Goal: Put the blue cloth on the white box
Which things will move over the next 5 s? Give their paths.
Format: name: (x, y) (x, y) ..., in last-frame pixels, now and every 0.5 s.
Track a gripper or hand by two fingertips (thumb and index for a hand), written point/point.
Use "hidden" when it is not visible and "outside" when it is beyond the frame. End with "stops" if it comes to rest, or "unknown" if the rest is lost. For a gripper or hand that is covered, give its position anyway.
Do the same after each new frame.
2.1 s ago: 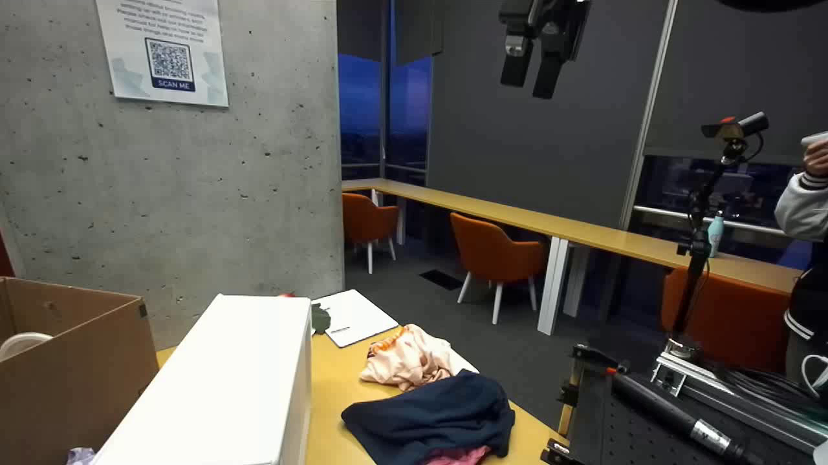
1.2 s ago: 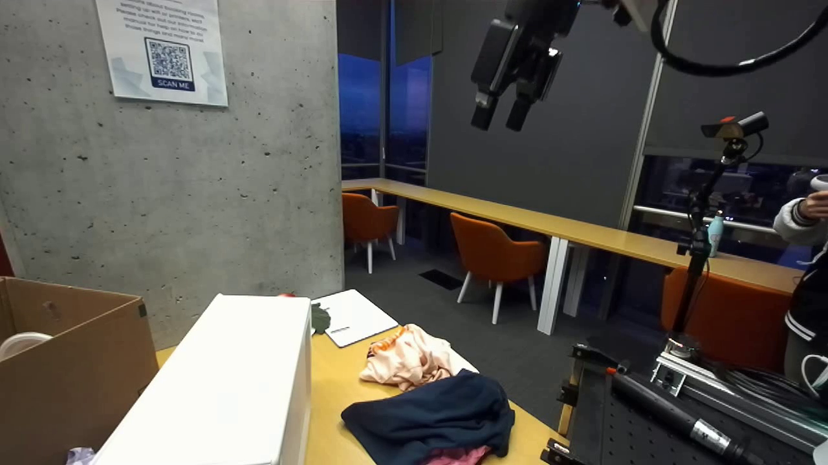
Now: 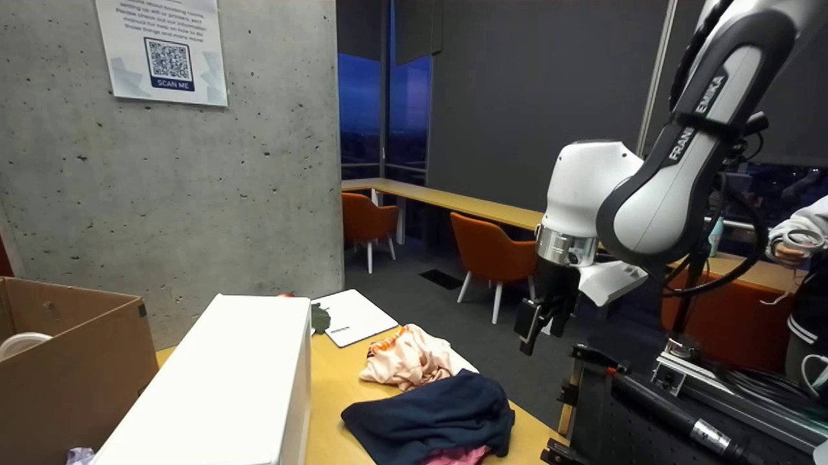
dark blue cloth: (431, 418) (431, 419) (431, 420) (436, 412) (454, 374) (450, 310) (374, 278) (316, 287) (305, 307) (286, 304) (303, 334)
operator's hand: (785, 243)/(802, 253) (794, 256)/(814, 265) (795, 252)/(815, 260) (796, 230)/(815, 237) (795, 204)/(814, 211) (801, 198)/(820, 201) outside outside outside outside outside
gripper: (554, 334)/(526, 351) (515, 360)/(488, 380) (493, 406)/(471, 425) (484, 395)/(478, 400) (480, 318)/(479, 319) (467, 241)/(465, 242) (380, 208)/(378, 208) (285, 213)/(282, 213) (279, 251)/(276, 252) (215, 249)/(211, 249) (217, 265)/(177, 267)

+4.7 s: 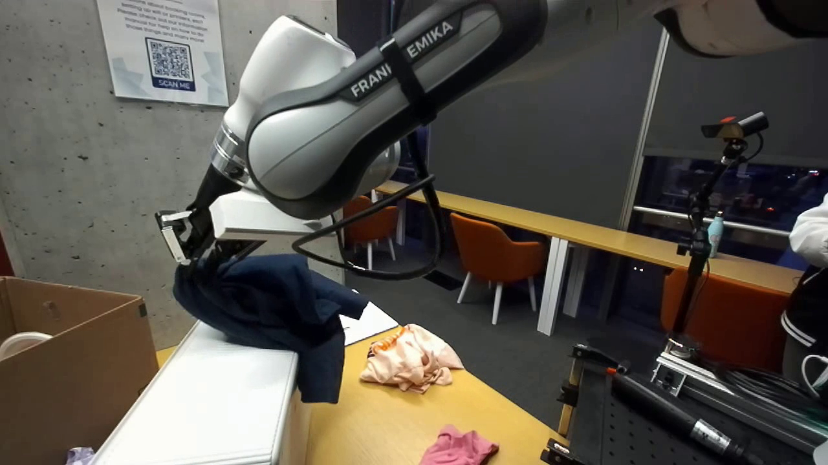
dark blue cloth: (277, 310) (327, 355) (359, 397) (380, 425) stops
operator's hand: outside outside outside (796, 241)/(812, 252) (784, 256)/(798, 267) (783, 267)/(797, 277) (781, 265)/(795, 275) (781, 263)/(797, 273) (781, 263)/(796, 274) (781, 264)/(796, 275) (781, 255)/(796, 266)
gripper: (208, 269)/(190, 270) (234, 243)/(179, 242) (316, 256)/(263, 256) (427, 325)/(384, 336) (477, 354)/(438, 364) (475, 384)/(438, 391) (469, 399)/(432, 404) (459, 401)/(432, 404) (457, 391)/(421, 394) (453, 395)/(417, 398) (445, 402)/(427, 403)

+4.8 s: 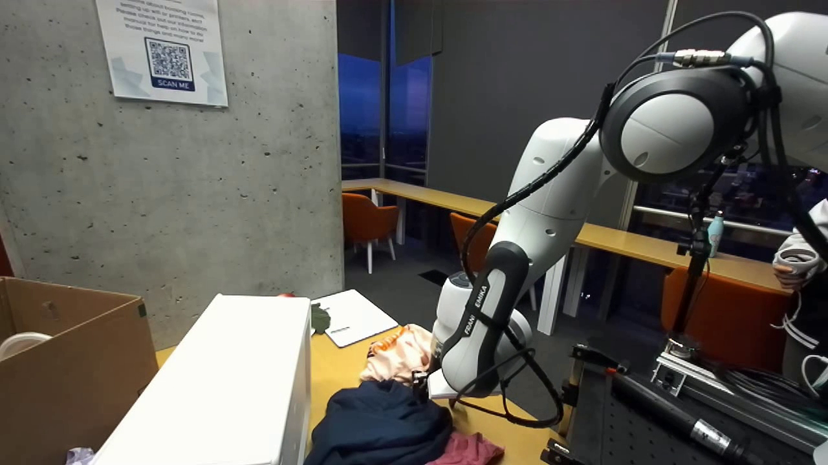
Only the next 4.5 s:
dark blue cloth: (380, 425) (383, 420) (386, 416) (424, 360) (399, 329) (310, 329) (268, 298) (268, 326) stops
operator's hand: (781, 265)/(796, 275) (779, 240)/(796, 251) (778, 216)/(796, 227) (788, 214)/(802, 225) (816, 220)/(827, 227) outside outside outside outside (822, 203)/(827, 211)
gripper: (450, 403)/(424, 405) (436, 398)/(431, 398) (429, 362)/(427, 362) (442, 278)/(441, 278) (394, 238)/(393, 238) (291, 211)/(290, 211) (196, 190)/(194, 190) (172, 226)/(139, 222) (243, 201)/(177, 194) unknown

